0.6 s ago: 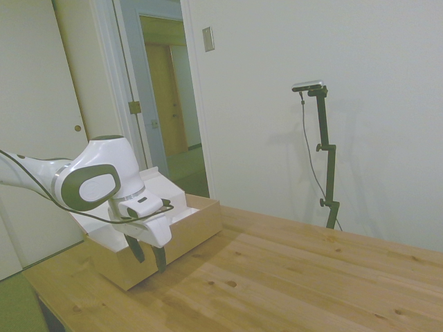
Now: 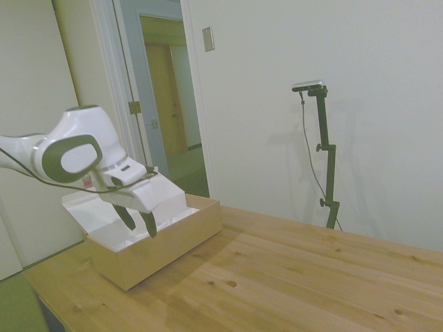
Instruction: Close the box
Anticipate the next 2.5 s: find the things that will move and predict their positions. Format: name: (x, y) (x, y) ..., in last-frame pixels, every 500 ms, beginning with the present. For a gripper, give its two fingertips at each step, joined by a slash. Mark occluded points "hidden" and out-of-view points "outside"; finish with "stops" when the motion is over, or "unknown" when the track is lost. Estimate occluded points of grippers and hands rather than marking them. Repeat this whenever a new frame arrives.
gripper: (152, 233)/(134, 227) (105, 179)/(85, 182) (95, 162)/(75, 168) (93, 175)/(74, 184) (103, 193)/(86, 203) (138, 179)/(122, 189)

